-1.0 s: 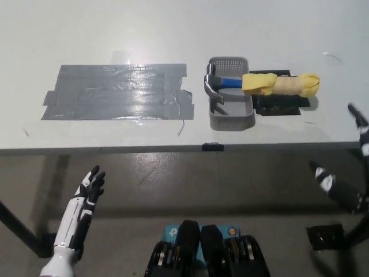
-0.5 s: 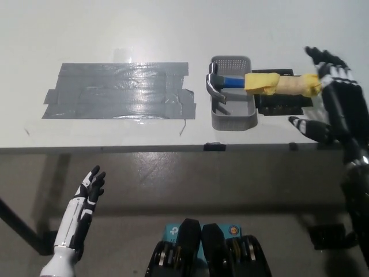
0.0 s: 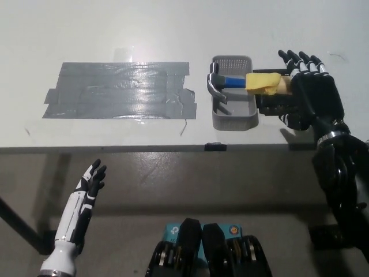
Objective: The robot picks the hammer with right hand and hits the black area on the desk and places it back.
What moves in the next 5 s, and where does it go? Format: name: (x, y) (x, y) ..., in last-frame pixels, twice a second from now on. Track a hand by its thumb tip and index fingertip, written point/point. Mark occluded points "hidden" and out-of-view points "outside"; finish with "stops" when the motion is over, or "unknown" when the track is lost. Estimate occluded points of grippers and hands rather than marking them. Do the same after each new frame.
claw hammer with yellow-wrapped handle: (265, 84) (265, 84) (265, 84) (265, 84) (266, 84) (270, 83) (284, 73) (303, 61) (335, 46) (342, 23) (330, 68)
left robot hand: (103, 174)/(99, 160) (103, 182)/(100, 159) (104, 181)/(101, 159) (106, 181)/(105, 158) (108, 180)/(106, 158) (111, 181)/(106, 158) (114, 180)/(108, 156) (118, 178)/(110, 154) (119, 177)/(112, 153) (114, 174)/(110, 149) (111, 174)/(109, 148)
right robot hand: (280, 117)/(280, 52) (274, 114)/(273, 54) (267, 112)/(263, 53) (262, 108)/(260, 51) (270, 105)/(267, 58) (278, 102)/(276, 69) (285, 94)/(292, 59) (298, 86)/(318, 56) (331, 75)/(351, 41) (347, 54)/(355, 12) (340, 95)/(343, 57)

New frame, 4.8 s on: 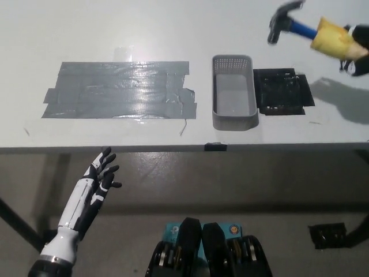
claw hammer with yellow-wrapped handle: (336, 40) (322, 110) (319, 106) (336, 31) (328, 70) (329, 88) stops
left robot hand: (112, 174)/(109, 148) (110, 174)/(108, 148) (109, 176)/(107, 149) (108, 177)/(107, 149) (105, 179)/(106, 154) (105, 181)/(107, 156) (102, 182)/(107, 156) (107, 173)/(109, 150) (111, 168)/(111, 146) (112, 175)/(112, 154) (111, 184)/(111, 162)
right robot hand: (342, 69)/(347, 28) (337, 134)/(337, 102) (336, 124)/(327, 92) (342, 56)/(346, 18) (336, 98)/(341, 62) (326, 97)/(328, 67) (332, 36)/(367, 6) (291, 111)/(322, 63) (260, 180)/(289, 115) (267, 213)/(303, 144) (267, 216)/(304, 155)

